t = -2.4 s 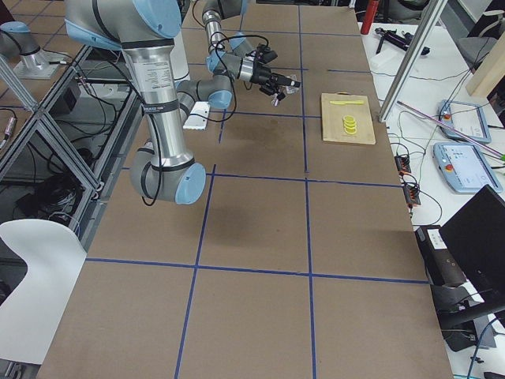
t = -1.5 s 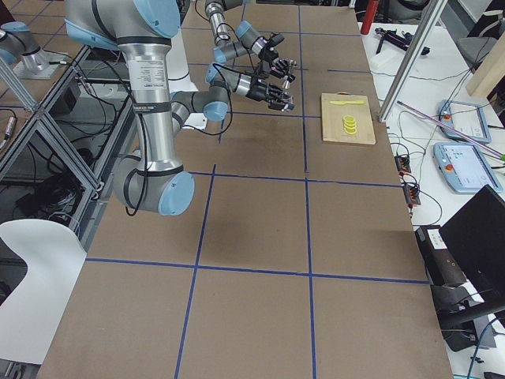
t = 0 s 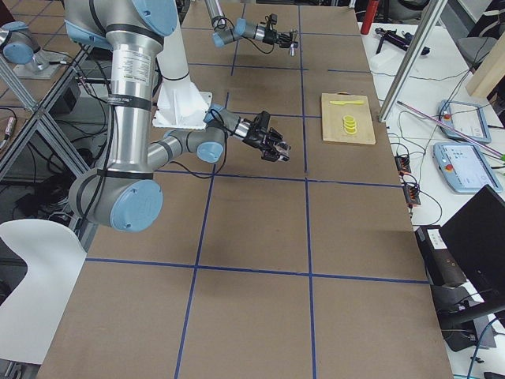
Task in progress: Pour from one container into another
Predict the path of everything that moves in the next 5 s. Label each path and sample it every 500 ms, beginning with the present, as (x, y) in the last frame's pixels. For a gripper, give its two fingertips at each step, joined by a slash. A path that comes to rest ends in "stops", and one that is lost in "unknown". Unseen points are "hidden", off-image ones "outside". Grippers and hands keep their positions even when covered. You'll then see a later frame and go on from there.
steel jigger: (293, 43) (287, 45) (282, 48) (278, 51) (277, 52) (277, 54) stops
robot's left gripper: (298, 46)/(298, 47) (290, 48)/(290, 49) (285, 50)/(285, 52) (283, 53)/(283, 55) (282, 54)/(282, 56) (282, 56)/(282, 58) (281, 57)/(281, 59) (280, 57)/(280, 61) (280, 57)/(279, 63) (277, 56)/(276, 65) (273, 52)/(271, 61)

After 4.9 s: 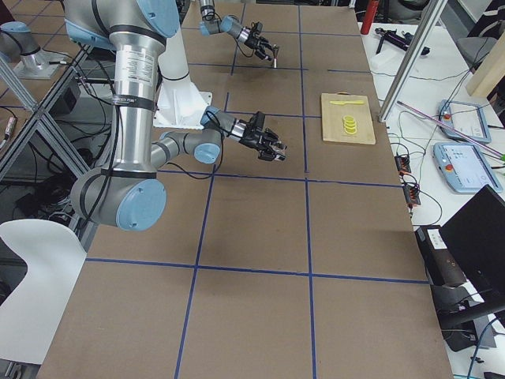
clear glass cup: (279, 151) (275, 155) (271, 161) (267, 168) (262, 175) (260, 179) stops
robot's left gripper: (274, 52)/(272, 61) (269, 54)/(266, 63) (265, 51)/(261, 59) (260, 44)/(255, 53) (261, 39)/(255, 47) stops
robot's right gripper: (286, 150)/(285, 159) (283, 154)/(282, 163) (279, 157)/(277, 166) (273, 163)/(271, 172) (268, 172)/(267, 181) (267, 177)/(266, 185) (266, 171)/(265, 185) (264, 168)/(263, 184) (260, 169)/(260, 185) (248, 174)/(249, 190) (236, 164)/(236, 180)

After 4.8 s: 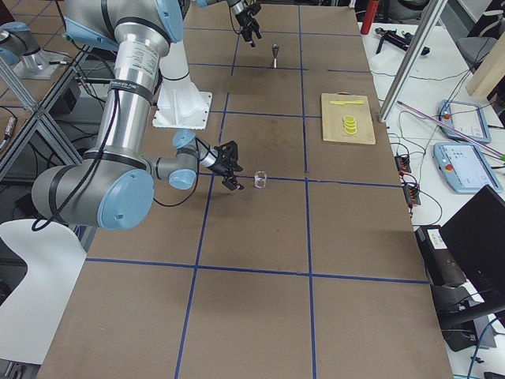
robot's left gripper: (260, 40)/(254, 48) (261, 37)/(254, 45) (260, 30)/(252, 37) (258, 21)/(250, 27) (279, 6)/(270, 15) outside/(286, 7) outside/(288, 1) outside outside outside outside/(280, 0)
robot's right gripper: (240, 170)/(241, 187) (234, 156)/(234, 174) (231, 149)/(230, 168) (231, 151)/(233, 172) (246, 167)/(252, 188) (267, 194)/(277, 217) (259, 213)/(266, 240) (259, 221)/(264, 249) (259, 225)/(264, 253) (258, 229)/(262, 257) (255, 237)/(257, 267)

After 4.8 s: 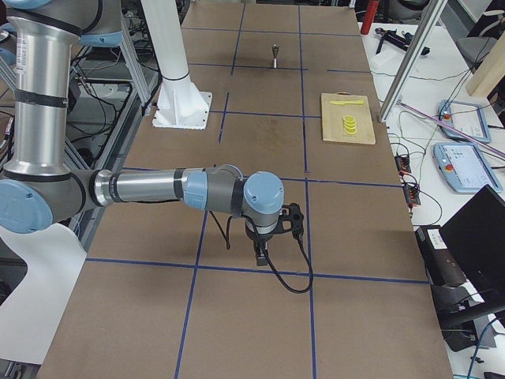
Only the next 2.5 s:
robot's right gripper: (256, 231)/(259, 260) (258, 241)/(259, 270) (270, 238)/(269, 267) stops

